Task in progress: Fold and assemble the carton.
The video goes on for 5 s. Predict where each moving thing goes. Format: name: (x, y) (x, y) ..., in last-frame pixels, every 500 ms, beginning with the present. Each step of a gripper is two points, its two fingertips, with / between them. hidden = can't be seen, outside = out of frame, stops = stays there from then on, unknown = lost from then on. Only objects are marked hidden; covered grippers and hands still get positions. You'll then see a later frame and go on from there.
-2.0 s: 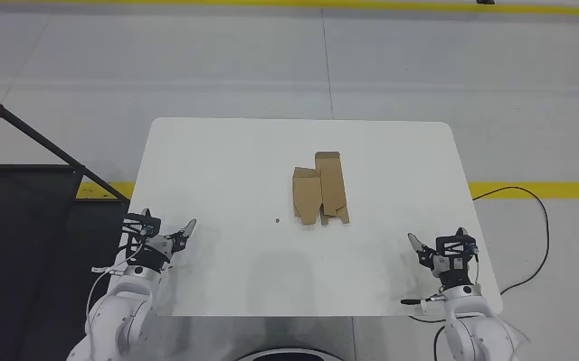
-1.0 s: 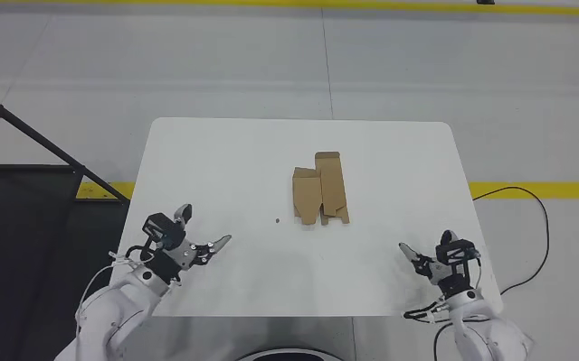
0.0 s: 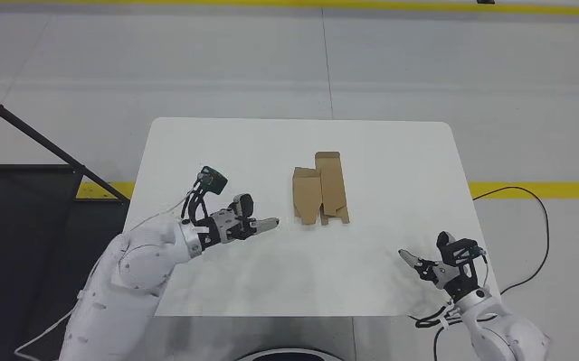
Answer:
brown cardboard carton: (321, 190) (321, 190) (321, 190) (321, 190) (321, 190) (321, 190) (321, 190) (326, 190) (321, 197) (316, 203) (315, 206)
robot's left gripper: (249, 200)/(277, 225) (253, 199)/(282, 215) (271, 193)/(299, 186) (275, 192)/(303, 181) (275, 191)/(296, 177) (284, 190)/(304, 175) (293, 191)/(312, 178) (309, 187)/(309, 187) (303, 194)/(303, 194) (295, 201)/(295, 201) (297, 205)/(297, 205)
robot's right gripper: (398, 253)/(443, 234) (398, 253)/(443, 234) (398, 253)/(443, 234) (398, 253)/(443, 234) (398, 253)/(443, 234) (398, 253)/(443, 234) (398, 253)/(443, 234) (398, 253)/(443, 234) (382, 276)/(419, 243) (373, 275)/(409, 241) (353, 296)/(369, 248)

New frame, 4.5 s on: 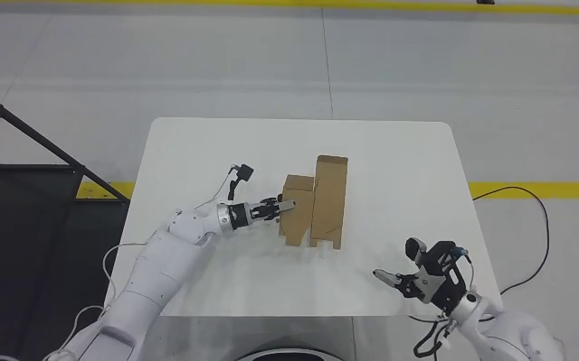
brown cardboard carton: (316, 203) (315, 206) (314, 209) (313, 210) (315, 211) stops
robot's left gripper: (295, 201)/(295, 201) (297, 205)/(297, 205) (291, 210)/(291, 210) (291, 210)/(291, 210) (295, 212)/(295, 212) (294, 214)/(294, 214) (292, 216)/(292, 216) (293, 216)/(293, 217) (291, 215)/(291, 215) (292, 214)/(292, 214) (288, 212)/(283, 217)
robot's right gripper: (373, 275)/(409, 241) (353, 296)/(369, 248) (358, 277)/(371, 235) (358, 277)/(371, 235) (358, 277)/(371, 235) (349, 252)/(361, 218) (343, 257)/(350, 221) (346, 250)/(343, 224) (334, 242)/(331, 226) (326, 237)/(325, 232) (330, 231)/(330, 230)

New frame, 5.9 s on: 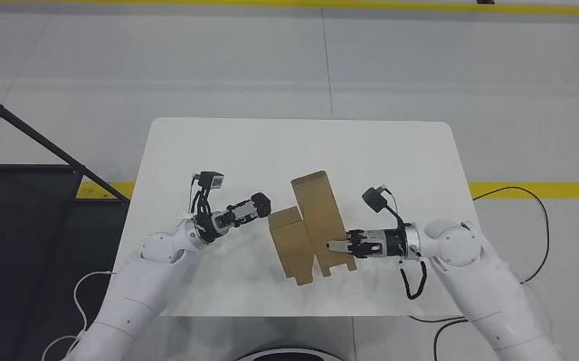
brown cardboard carton: (310, 230) (307, 232) (304, 233) (302, 235) (301, 234) (302, 233) (302, 229) (302, 228) (299, 224) stops
robot's left gripper: (267, 199)/(251, 206) (271, 190)/(257, 201) (278, 183)/(267, 200) (290, 182)/(281, 198) (299, 187)/(295, 192) (299, 189)/(299, 189) (296, 185)/(296, 185) (295, 183)/(295, 183) (292, 178)/(292, 178) (289, 176)/(289, 176) (287, 176)/(287, 176)
robot's right gripper: (326, 244)/(326, 244) (321, 249)/(321, 248) (322, 248)/(322, 247) (318, 247)/(318, 247) (318, 245)/(317, 245) (318, 244)/(318, 244) (330, 245)/(320, 237) (347, 242)/(327, 234) (345, 242)/(327, 235) (337, 241)/(328, 237) (338, 239)/(333, 237)

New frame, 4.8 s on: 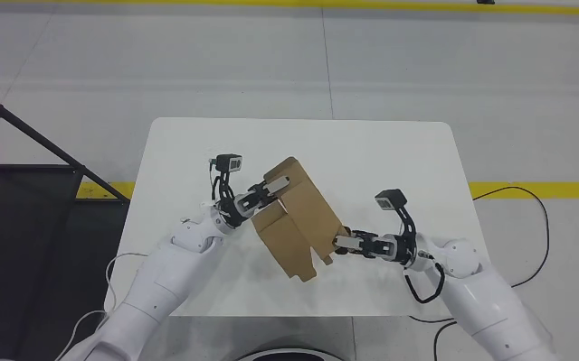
brown cardboard carton: (298, 221) (297, 222) (297, 220) (298, 218) (298, 215) (302, 215) (311, 216) (319, 223) (328, 231) (326, 236) (322, 241)
robot's left gripper: (288, 176)/(288, 176) (287, 175)/(287, 176) (290, 175)/(290, 175) (290, 173)/(290, 173) (288, 170)/(288, 170) (288, 170)/(288, 170) (282, 180)/(269, 194) (257, 201)/(248, 235) (259, 217)/(253, 263) (269, 215)/(260, 265) (282, 227)/(270, 278)
robot's right gripper: (336, 240)/(331, 238) (339, 237)/(338, 237) (336, 235)/(336, 234) (341, 236)/(335, 230) (336, 239)/(333, 235) (335, 234)/(335, 234) (350, 232)/(350, 232) (366, 239)/(366, 238) (366, 239)/(366, 239) (362, 244)/(362, 244) (358, 244)/(358, 244)

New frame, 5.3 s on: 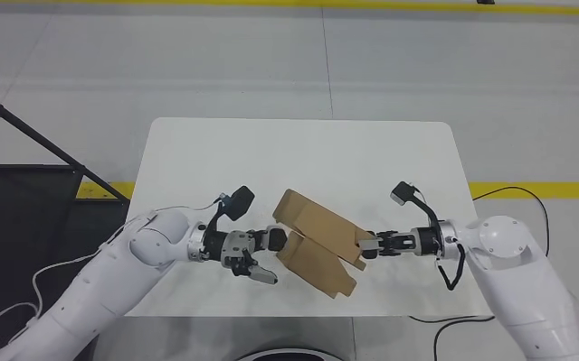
brown cardboard carton: (319, 244) (319, 243) (319, 241) (322, 234) (331, 215) (328, 199) (323, 195) (318, 193) (315, 191) (315, 189) (326, 179)
robot's left gripper: (285, 234)/(272, 283) (292, 238)/(279, 282) (296, 239)/(284, 278) (289, 225)/(277, 263) (280, 232)/(264, 268) (299, 234)/(282, 264) (303, 222)/(288, 244) (307, 218)/(293, 236) (309, 213)/(295, 229) stops
robot's right gripper: (356, 245)/(356, 245) (354, 246)/(354, 246) (354, 244)/(354, 244) (357, 240)/(357, 240) (367, 225)/(367, 225) (362, 214)/(361, 214) (353, 211)/(353, 211) (345, 213)/(345, 213) (340, 216)/(340, 215) (340, 214)/(341, 214) (353, 205)/(353, 205)

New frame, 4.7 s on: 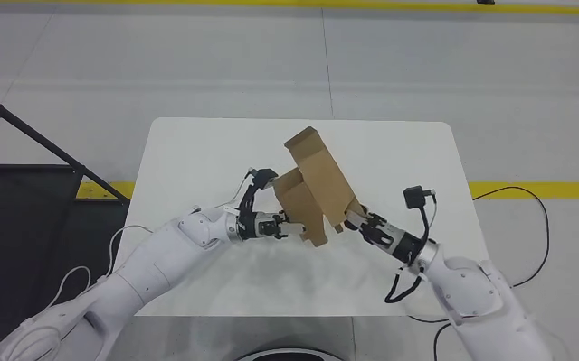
brown cardboard carton: (315, 189) (331, 176) (340, 172) (339, 173) (336, 174) (332, 175) (328, 178) (324, 181) (322, 183) (319, 185) (317, 188)
robot's left gripper: (313, 214)/(301, 230) (311, 213)/(298, 227) (309, 207)/(294, 218) (308, 199)/(294, 206) (312, 199)/(299, 207) (316, 199)/(303, 207) (318, 198)/(305, 208) stops
robot's right gripper: (344, 211)/(344, 211) (361, 202)/(361, 202) (364, 201)/(364, 200) (362, 202)/(362, 202) (359, 203)/(359, 202) (355, 203)/(355, 203) (348, 207)/(349, 207) (342, 211)/(343, 211) (340, 214)/(340, 214) stops

